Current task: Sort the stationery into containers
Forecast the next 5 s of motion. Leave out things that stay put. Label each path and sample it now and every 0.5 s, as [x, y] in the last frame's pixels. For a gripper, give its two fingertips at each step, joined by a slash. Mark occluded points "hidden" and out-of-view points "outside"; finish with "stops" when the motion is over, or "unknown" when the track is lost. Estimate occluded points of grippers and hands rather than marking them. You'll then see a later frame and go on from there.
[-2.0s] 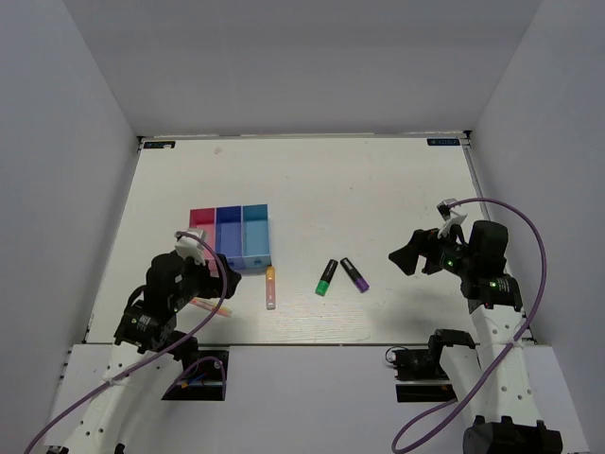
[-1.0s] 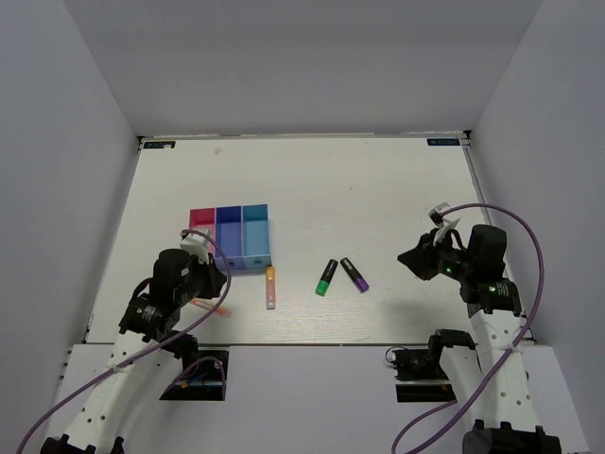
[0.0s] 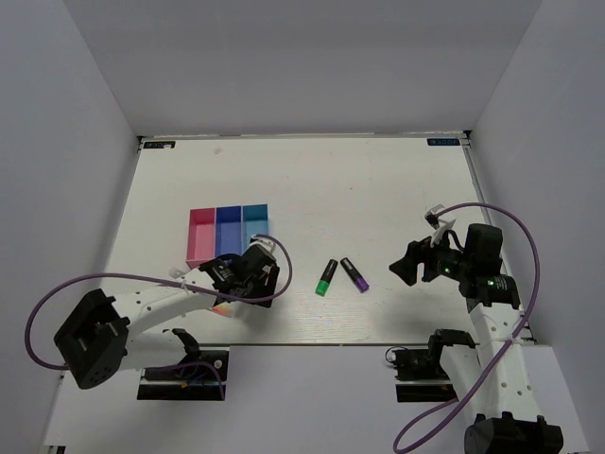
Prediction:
pink highlighter with orange cap: [270, 288] hidden [270, 288] [276, 254] [232, 240] [204, 236] [200, 244] stops
robot's left gripper: [245, 292]/[268, 299] [258, 287]/[280, 292] [269, 288]/[276, 290] [274, 262]/[282, 263] [206, 230]/[213, 228] [197, 237]/[212, 234] [232, 230]/[232, 230] [306, 267]/[324, 280] [245, 264]/[257, 263] [177, 283]/[188, 271] [170, 278]/[175, 262]

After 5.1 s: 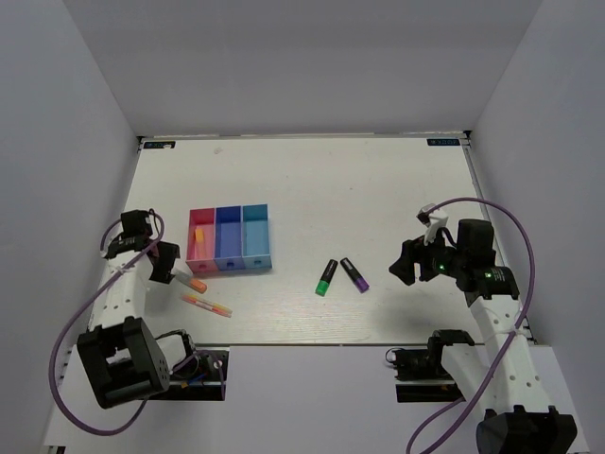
clear highlighter with orange cap: [188, 280] [188, 280] [188, 280] [188, 280] [188, 278] [186, 275] [192, 255] [201, 227] [200, 232] [208, 241] [208, 241]
robot's left gripper: [172, 275]/[176, 258] [173, 272]/[179, 257] [176, 282]/[182, 267] [177, 285]/[182, 272] [177, 283]/[180, 276] [174, 276]/[178, 269] [180, 241]/[185, 235] [197, 209]/[205, 208] [194, 217]/[204, 217] [208, 215]/[208, 215] [306, 260]/[327, 274]

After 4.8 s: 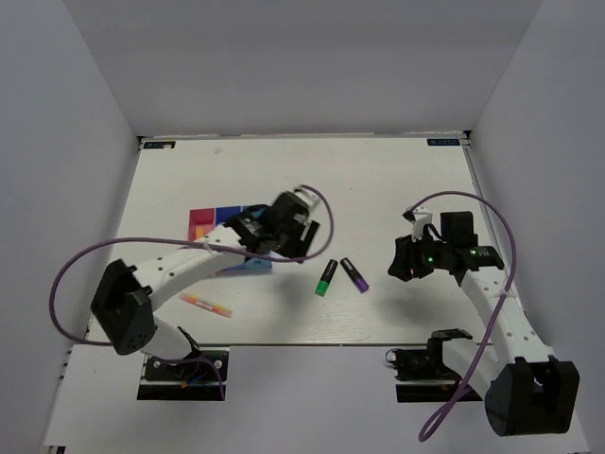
black highlighter with green cap: [326, 277] [326, 277] [327, 276] [313, 260] [234, 220] [229, 234] [230, 241] stops
black highlighter with purple cap: [354, 274] [354, 274] [354, 274] [354, 274] [354, 274] [354, 274] [354, 274] [355, 274] [358, 271] [312, 232] [257, 219]
robot's left gripper: [281, 239]/[303, 251] [315, 269]/[336, 282] [327, 274]/[334, 277] [314, 259]/[322, 263] [227, 212]/[236, 211] [221, 225]/[234, 225] [225, 232]/[227, 232] [202, 284]/[227, 282] [198, 288]/[223, 286] [194, 287]/[219, 284] [185, 285]/[211, 281]
robot's right gripper: [389, 271]/[402, 265] [391, 271]/[405, 265] [391, 269]/[406, 262] [396, 266]/[399, 265] [387, 271]/[403, 263] [385, 273]/[404, 262] [370, 272]/[385, 260] [345, 274]/[359, 261] [351, 268]/[356, 264] [309, 239]/[312, 234] [248, 218]/[251, 213]

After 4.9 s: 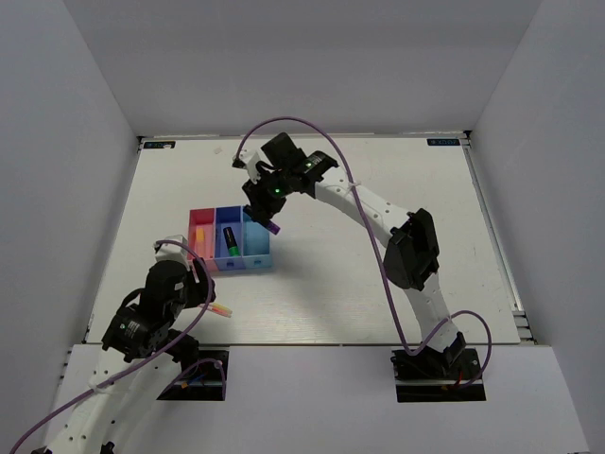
black highlighter with purple cap: [262, 220] [230, 210] [233, 226] [236, 236] stops
thin pink pen: [205, 306] [205, 306] [205, 306] [205, 306] [205, 306] [205, 306] [205, 306] [205, 306] [205, 306] [205, 306] [198, 321]
robot's left gripper: [186, 285]/[212, 281] [182, 285]/[208, 280] [180, 287]/[207, 281] [197, 286]/[197, 286] [204, 291]/[210, 286] [208, 301]/[213, 295] [206, 308]/[211, 302] stops
robot's right gripper: [254, 218]/[258, 213] [219, 205]/[223, 200] [212, 211]/[217, 206] [231, 212]/[231, 212] [338, 238]/[338, 238] [356, 253]/[357, 252] [359, 250]/[360, 249] stops

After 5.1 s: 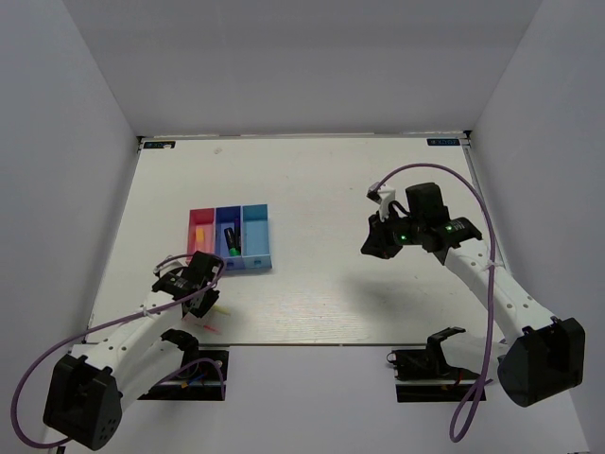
thin yellow pen: [206, 304] [204, 304] [207, 301] [211, 297] [223, 277] [241, 255] [259, 233] [262, 235] stops
thin pink pen: [197, 323] [191, 344] stops
robot's left gripper: [206, 306]/[209, 301] [205, 306]/[209, 301] [206, 300]/[208, 299] [209, 297]/[210, 296] [228, 265]/[229, 265] [255, 219]/[256, 219] [246, 224]/[258, 224] [239, 240]/[242, 239] [193, 301]/[209, 283] [196, 329]/[206, 308] [203, 334]/[216, 313]

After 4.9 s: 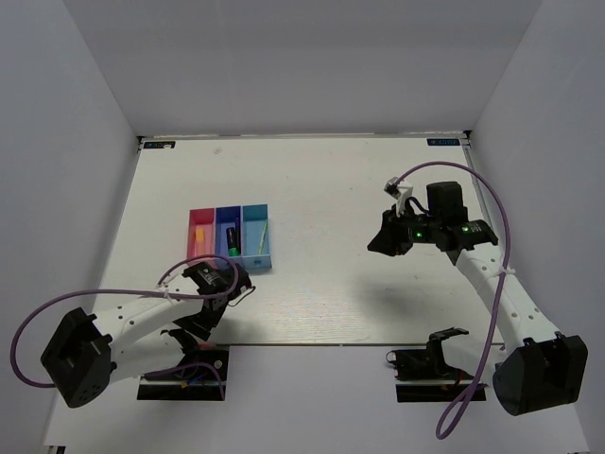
robot's left gripper: [203, 333]/[215, 312] [203, 336]/[216, 315] [225, 285]/[225, 285] [155, 236]/[185, 213] [128, 227]/[167, 211] [127, 225]/[167, 211] [129, 229]/[169, 216] [129, 234]/[168, 220] stops
robot's right gripper: [368, 246]/[371, 243] [368, 246]/[371, 244] [359, 265]/[359, 265] [320, 319]/[320, 319] [244, 311]/[244, 311] [218, 330]/[218, 330] [209, 345]/[209, 345] stops

